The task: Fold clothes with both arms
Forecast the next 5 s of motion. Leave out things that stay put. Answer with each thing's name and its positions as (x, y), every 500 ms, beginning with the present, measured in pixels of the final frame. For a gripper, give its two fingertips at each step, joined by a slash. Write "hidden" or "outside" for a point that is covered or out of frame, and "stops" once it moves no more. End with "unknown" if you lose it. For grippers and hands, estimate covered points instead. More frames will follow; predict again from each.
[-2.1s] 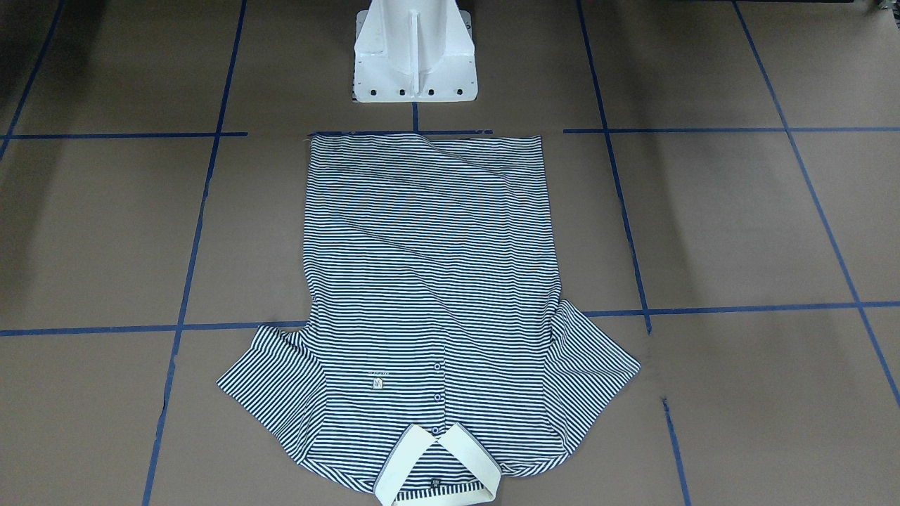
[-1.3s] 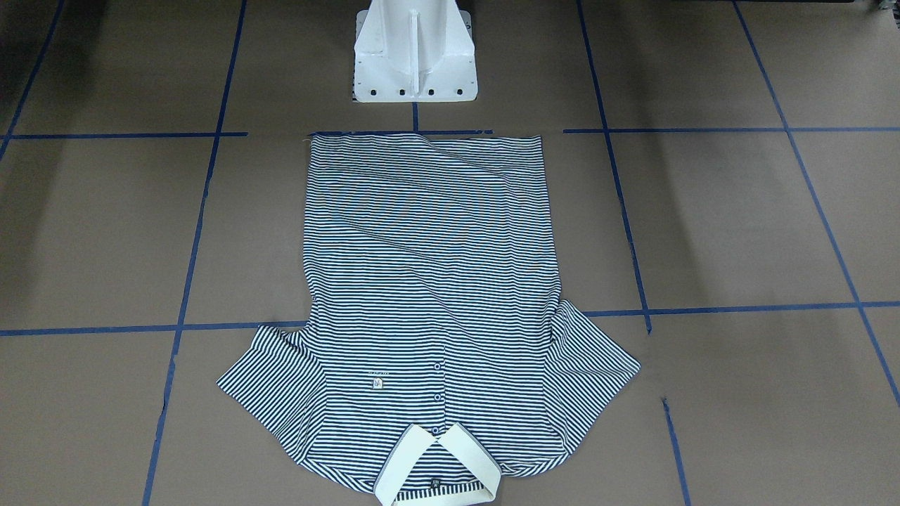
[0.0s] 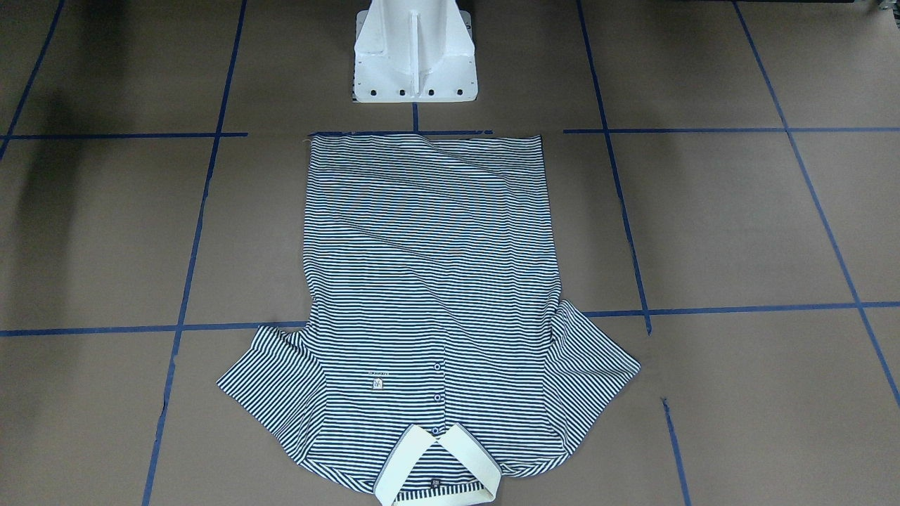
robot's left gripper: outside (891, 288)/(826, 254) (846, 288)/(786, 254) stops
robot's right gripper: outside (72, 319)/(6, 333) (201, 372)/(159, 371) (231, 390)/(208, 388) (236, 387)/(215, 385) (234, 388)/(214, 385) (230, 386)/(230, 386) (264, 379)/(264, 378) (331, 375)/(330, 375) (362, 374)/(362, 373) (372, 369)/(371, 368)

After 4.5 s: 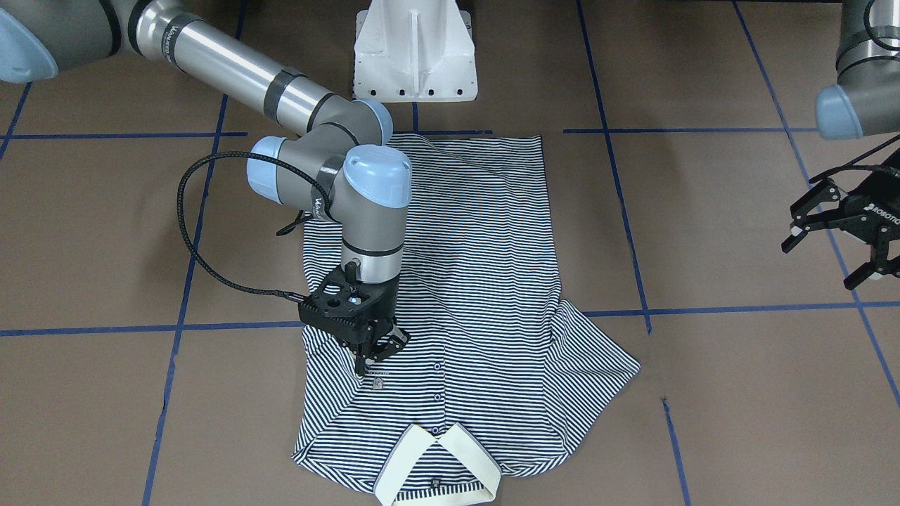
robot's left gripper: (844, 285)/(785, 251) (844, 285)/(785, 251) (844, 287)/(786, 254) (834, 306)/(780, 283) (725, 340)/(689, 332) (666, 365)/(631, 359) (652, 374)/(618, 370) (641, 369)/(612, 366) (644, 371)/(617, 369) (645, 372)/(619, 371) (635, 373)/(623, 372)
robot's right gripper: (362, 374)/(362, 373) (372, 369)/(371, 368) (379, 382)/(340, 370) (283, 384)/(219, 382) (124, 342)/(54, 356) (102, 332)/(32, 348) stops

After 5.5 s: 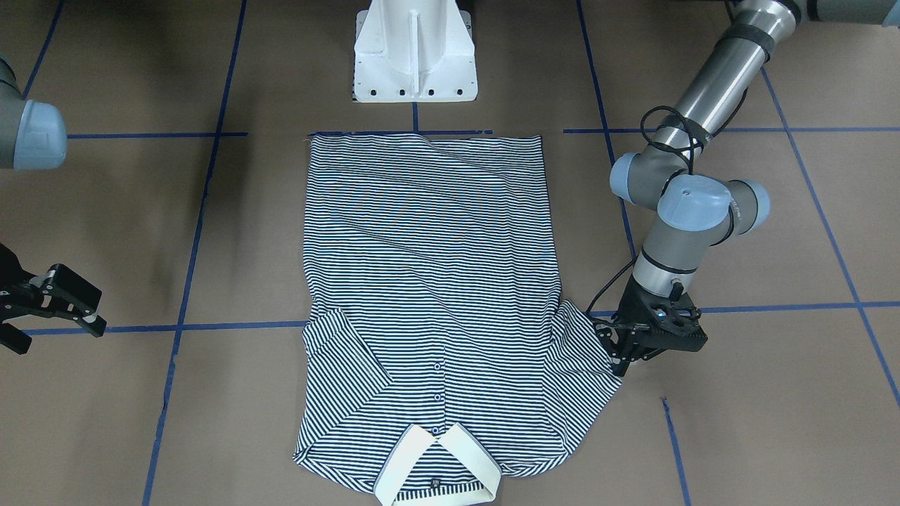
robot's left gripper: (617, 373)/(616, 373) (565, 376)/(564, 376) (498, 360)/(497, 360) (482, 366)/(480, 366) (499, 346)/(456, 342) (527, 272)/(475, 263) (547, 186)/(501, 176) (562, 157)/(520, 153) (542, 151)/(528, 151) stops
robot's right gripper: (101, 333)/(31, 348) (101, 333)/(31, 349) (99, 334)/(29, 350) (101, 334)/(31, 349) (150, 310)/(87, 317) (269, 213)/(219, 212) (337, 137)/(294, 134) (337, 128)/(294, 125) stops

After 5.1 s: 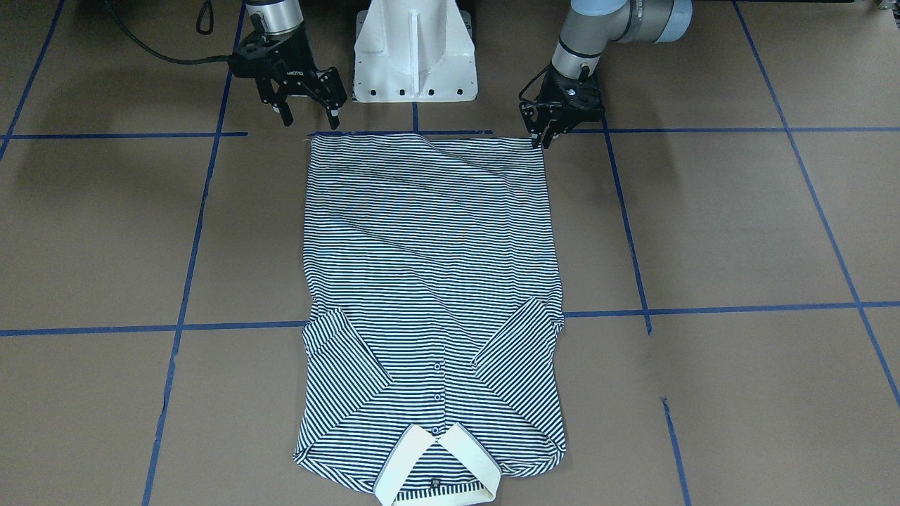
striped polo shirt with white collar: (430, 318) (430, 318) (430, 318) (430, 318) (430, 318) (430, 318) (430, 313) (428, 261) (426, 209) (428, 206) (435, 242)
robot's left gripper: (544, 148)/(532, 148) (537, 145)/(532, 144) (534, 144)/(533, 144) (533, 143)/(532, 143) (531, 141)/(530, 141) (531, 141)/(530, 141) (530, 140)/(530, 140) (526, 124)/(525, 123) (536, 21)/(535, 21) (539, 26)/(538, 26) (569, 149)/(568, 149)
robot's right gripper: (335, 129)/(293, 126) (335, 129)/(293, 126) (335, 130)/(296, 128) (331, 141)/(296, 138) (327, 143)/(307, 140) (327, 144)/(311, 142) (320, 143)/(318, 143) (312, 129)/(311, 129) (275, 56)/(274, 56) (274, 47)/(273, 47) (279, 157)/(278, 157)

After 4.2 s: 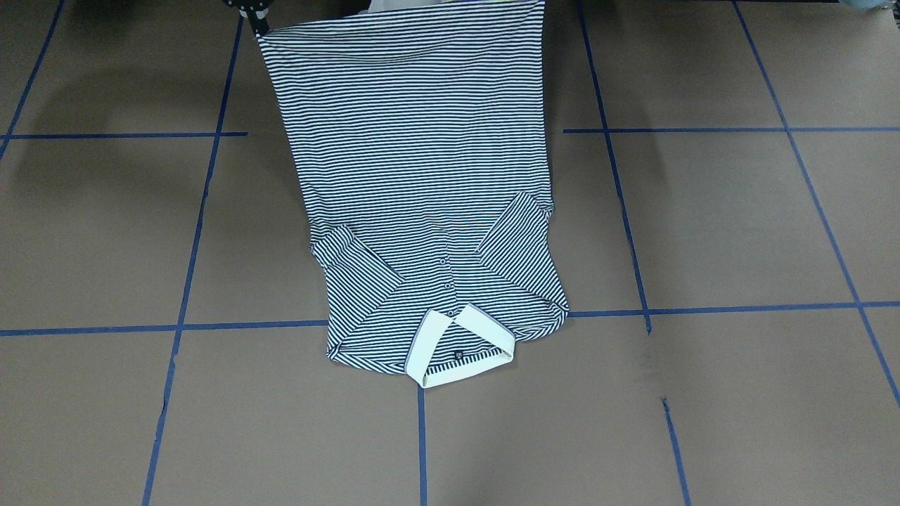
striped polo shirt with white collar: (425, 186) (431, 222) (438, 258) (441, 277) stops
robot's left gripper: outside (548, 81)/(547, 81) (580, 198)/(579, 198) (591, 287)/(590, 287) (594, 317)/(593, 317) (602, 315)/(580, 314) (618, 270)/(566, 262) (575, 211)/(534, 209) (549, 204)/(536, 203) (560, 202)/(546, 201) (557, 197)/(542, 197)
robot's right gripper: (265, 35)/(264, 35) (283, 88)/(282, 88) (283, 212)/(282, 212) (304, 308)/(303, 308) (316, 348)/(315, 347) (308, 358)/(304, 357) (297, 356)/(251, 355) (284, 344)/(226, 345) (281, 345)/(223, 346) stops

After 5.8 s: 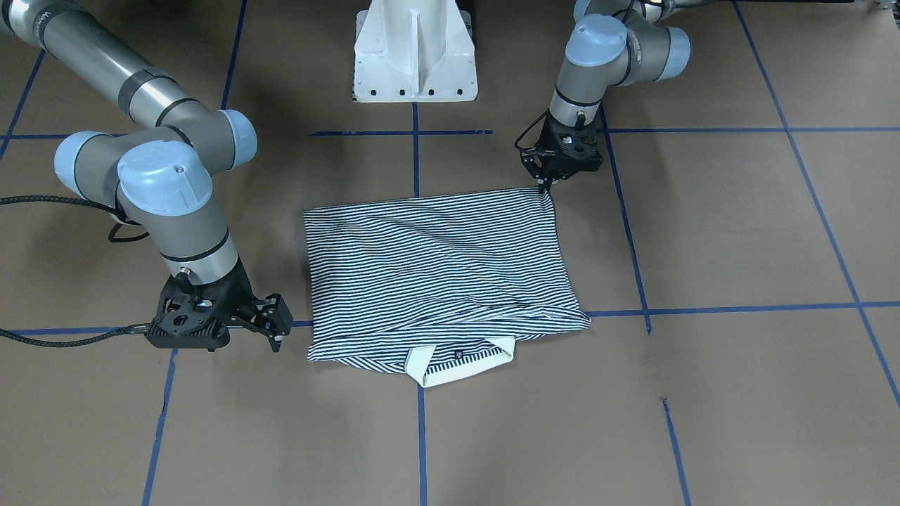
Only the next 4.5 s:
striped polo shirt with white collar: (439, 280) (445, 285) (478, 311) (516, 340) (540, 360) stops
robot's left gripper: (543, 193)/(541, 192) (558, 205)/(557, 205) (626, 285)/(624, 285) (671, 401)/(670, 401) (701, 430)/(689, 428) (722, 421)/(663, 409) stops
robot's right gripper: (276, 349)/(218, 348) (277, 349)/(218, 348) (275, 349)/(217, 349) (270, 349)/(212, 348) (277, 350)/(220, 346) (352, 367)/(311, 351) (412, 379)/(381, 362) (432, 379)/(407, 365) (435, 381)/(416, 370) (420, 365)/(418, 364)

